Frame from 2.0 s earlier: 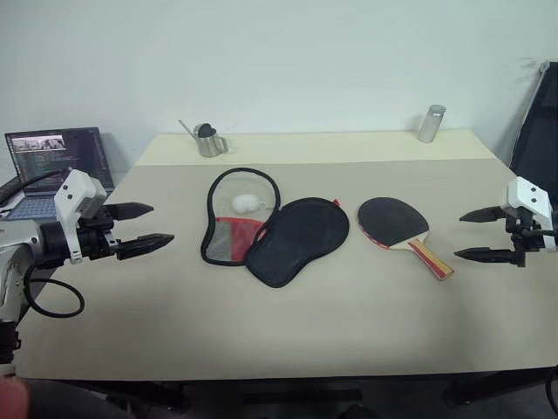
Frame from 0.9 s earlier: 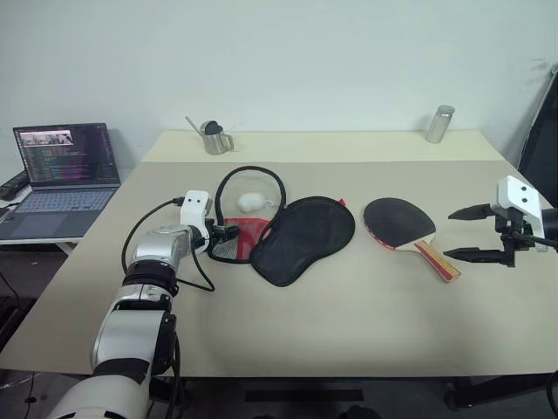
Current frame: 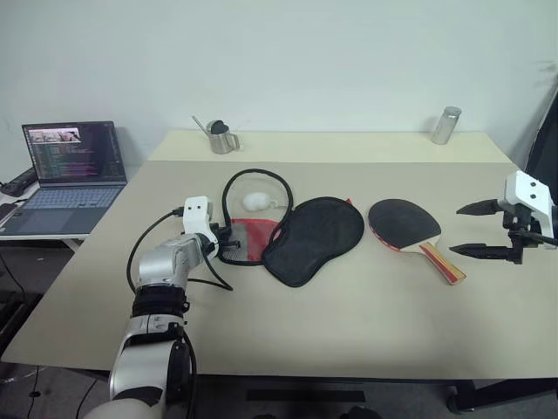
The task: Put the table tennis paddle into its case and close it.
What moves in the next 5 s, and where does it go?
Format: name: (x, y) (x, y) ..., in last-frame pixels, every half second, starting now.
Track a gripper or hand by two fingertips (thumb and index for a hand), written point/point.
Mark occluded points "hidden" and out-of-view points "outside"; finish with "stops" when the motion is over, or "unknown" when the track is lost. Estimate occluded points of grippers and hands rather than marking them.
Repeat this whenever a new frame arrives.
black and red paddle case: (287, 229) (273, 205) (285, 204) (296, 205) (304, 210) (306, 215) (304, 220) (303, 221) (296, 221) (292, 221) (290, 220)
table tennis paddle: (412, 232) (412, 233) (415, 234) (415, 234) (415, 234) (414, 233) (410, 232) (408, 232) (409, 225) (373, 140) (329, 179)
white plush keychain: (258, 202) (259, 201) (261, 202) (261, 202) (262, 201) (261, 201) (259, 200) (257, 200) (250, 201) (247, 202) (244, 201)
left gripper: (228, 229)/(232, 231) (222, 211)/(226, 214) (240, 208)/(244, 212) (255, 212)/(258, 215) (261, 217)/(265, 222) (250, 223)/(263, 230) (228, 227)/(254, 236) (239, 218)/(260, 239) (244, 216)/(264, 239) (240, 215)/(260, 238) (243, 221)/(265, 243)
right gripper: (456, 212)/(449, 249) (461, 212)/(454, 249) (466, 216)/(458, 253) (469, 218)/(461, 256) (467, 218)/(460, 256) (464, 219)/(452, 253) (458, 220)/(436, 245) (436, 243)/(417, 254) (428, 243)/(413, 247) (385, 169)/(372, 172) (338, 212)/(328, 215)

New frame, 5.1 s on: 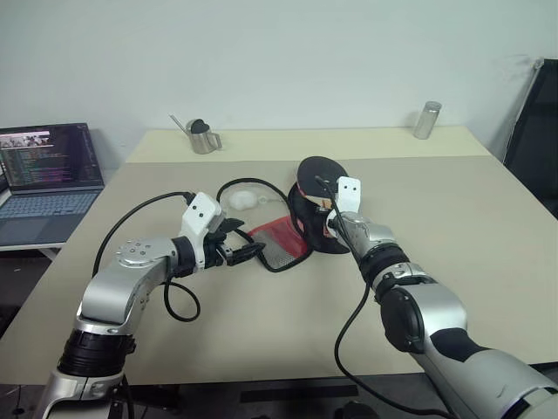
black and red paddle case: (289, 220) (280, 222) (281, 222) (281, 222) (282, 222) (285, 221) (296, 221) (296, 221) (311, 213) (334, 212) (331, 212)
table tennis paddle: (323, 188) (319, 188) (314, 195) (316, 201) (316, 205) (320, 205) (330, 205) stops
white plush keychain: (244, 201) (235, 202) (235, 202) (235, 202) (236, 202) (240, 201) (250, 200) (250, 200) (256, 198) (257, 198) hidden
left gripper: (244, 222)/(266, 244) (238, 224)/(260, 247) (238, 225)/(260, 247) (241, 223)/(263, 246) (238, 220)/(260, 242) (219, 216)/(242, 231) (197, 235)/(213, 242) (227, 232)/(236, 236) (273, 210)/(281, 213) (313, 175)/(322, 180) (259, 189)/(274, 201)
right gripper: (331, 220)/(322, 223) (327, 218)/(315, 220) (324, 219)/(312, 222) (327, 225)/(313, 228) (340, 217)/(315, 225) (366, 180)/(346, 207) (357, 198)/(347, 232) (357, 198)/(346, 233) (389, 189)/(375, 224) (395, 192)/(378, 220) (375, 217)/(358, 215)

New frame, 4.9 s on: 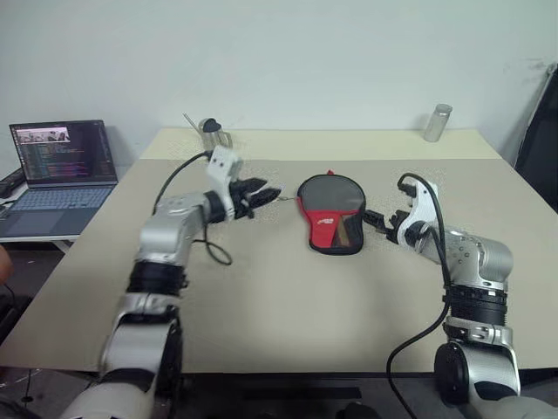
black and red paddle case: (332, 212) (328, 213) (318, 212) (317, 212) (317, 213) (319, 226) (327, 257) (339, 291) (337, 296) stops
table tennis paddle: (334, 207) (330, 208) (320, 207) (319, 207) (319, 208) (321, 221) (329, 250) (340, 283) (338, 288) stops
white plush keychain: hidden (252, 199) (246, 201) (244, 201) (244, 201) (250, 200) (270, 207) (298, 226) stops
left gripper: (268, 182)/(282, 191) (222, 221)/(245, 240) (232, 230)/(253, 255) (232, 230)/(254, 254) (233, 230)/(254, 255) (236, 229)/(257, 254) (247, 228)/(265, 253) (257, 228)/(273, 254) (259, 227)/(274, 253) (261, 218)/(279, 243) (278, 198)/(299, 213)
right gripper: (378, 216)/(361, 215) (359, 222)/(347, 214) (336, 227)/(323, 220) (338, 234)/(331, 229) (337, 242)/(333, 238) (342, 257)/(338, 252) (358, 292)/(356, 288) (377, 335)/(375, 330) (376, 337)/(372, 337) (375, 306)/(356, 326) (337, 251)/(313, 268)

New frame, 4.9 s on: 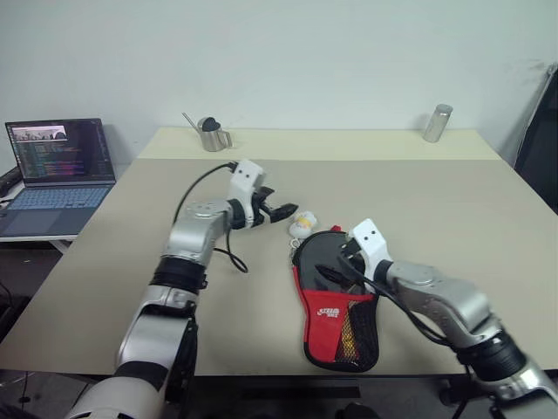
white plush keychain: (303, 226) (295, 225) (290, 219) (298, 209) hidden hidden hidden (342, 230) stops
white handheld controller: hidden hidden hidden (14, 167) (70, 164) (68, 198) (51, 220) hidden hidden hidden hidden
left gripper: (275, 190)/(298, 207) (291, 228)/(302, 237) (289, 224)/(295, 228) (294, 214)/(299, 217) (312, 216)/(316, 219) (332, 224)/(336, 228) (338, 230)/(342, 233) (329, 226)/(334, 235) (315, 195)/(324, 225) (309, 213)/(318, 244) (322, 240)/(332, 269)
right gripper: (338, 250)/(315, 266) (330, 257)/(306, 275) (329, 260)/(305, 279) (317, 269)/(298, 292) (310, 278)/(290, 303) (307, 279)/(287, 306) (305, 281)/(284, 308) (304, 280)/(283, 307) (305, 280)/(287, 307) (322, 263)/(310, 286) (337, 238)/(334, 255)
human hand on the right: outside outside outside (6, 162)/(7, 148) (85, 173)/(66, 140) (76, 214)/(92, 183) (54, 239)/(92, 212) outside outside outside outside

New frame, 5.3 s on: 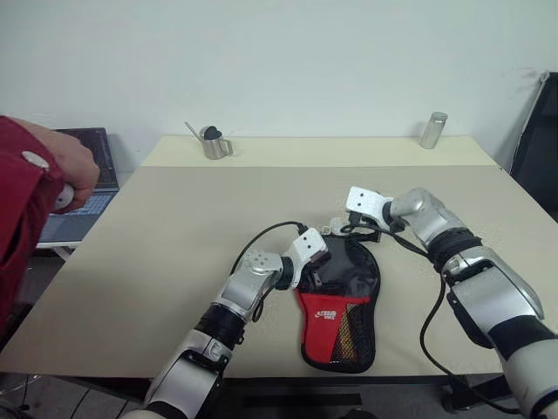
black and red paddle case: (337, 301) (335, 300) (334, 300) (332, 299) (332, 299) (333, 299) (335, 299) (339, 300) (344, 301) (350, 303) (352, 303)
table tennis paddle: (339, 293) (337, 292) (335, 292) (334, 292) (334, 292) (334, 292) (337, 292) (340, 292) (346, 294) (352, 295) (355, 295)
white plush keychain: (342, 227) (340, 226) (338, 226) (337, 225) hidden hidden (353, 223) (373, 224) (394, 235) (416, 247) (435, 265)
white handheld controller: (61, 192) (73, 190) (80, 186) (86, 182) (89, 193) (90, 203) (88, 206) (92, 228) (76, 264) (58, 305) (45, 329)
left gripper: (330, 256)/(340, 285) (328, 258)/(338, 286) (326, 259)/(337, 288) (324, 260)/(337, 289) (326, 260)/(338, 288) (328, 258)/(341, 286) (333, 254)/(347, 279) (337, 253)/(352, 278) (339, 252)/(354, 276) stops
right gripper: (345, 223)/(348, 237) (342, 222)/(344, 237) (339, 220)/(341, 236) (337, 219)/(338, 235) (335, 222)/(336, 233) (338, 223)/(339, 229) (350, 221)/(351, 227) (371, 221)/(371, 228) (393, 232)/(394, 238) (415, 244)/(416, 250) (431, 260)/(432, 266)
human hand on the right: (77, 185)/(94, 175) (87, 184)/(105, 174) (92, 181)/(110, 172) (98, 179)/(114, 170) (99, 187)/(116, 178) (101, 194)/(118, 186) (103, 196)/(121, 187) (119, 213)/(139, 201) (123, 242)/(149, 230) (126, 275)/(156, 262) (126, 295)/(157, 284)

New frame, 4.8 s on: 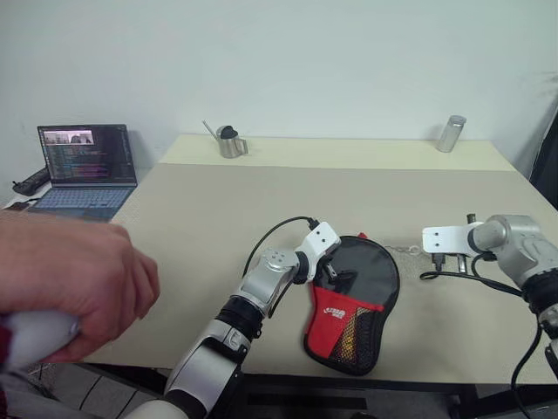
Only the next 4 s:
white plush keychain: (439, 249) (430, 288) (421, 323) (416, 361) (412, 398) hidden (359, 402) (360, 391) (360, 393)
left gripper: (341, 252)/(356, 275) (341, 252)/(356, 275) (342, 252)/(357, 275) (344, 254)/(358, 278) (345, 257)/(359, 281) (350, 257)/(364, 280) (349, 254)/(362, 278) (331, 215)/(344, 248) (250, 211)/(258, 244)
right gripper: (433, 244)/(434, 251) (428, 283)/(429, 289) (420, 318)/(423, 324) (417, 357)/(420, 363) (414, 395)/(418, 402) (405, 415)/(412, 417) (373, 382)/(392, 415) (409, 281)/(427, 324) (449, 233)/(450, 265)

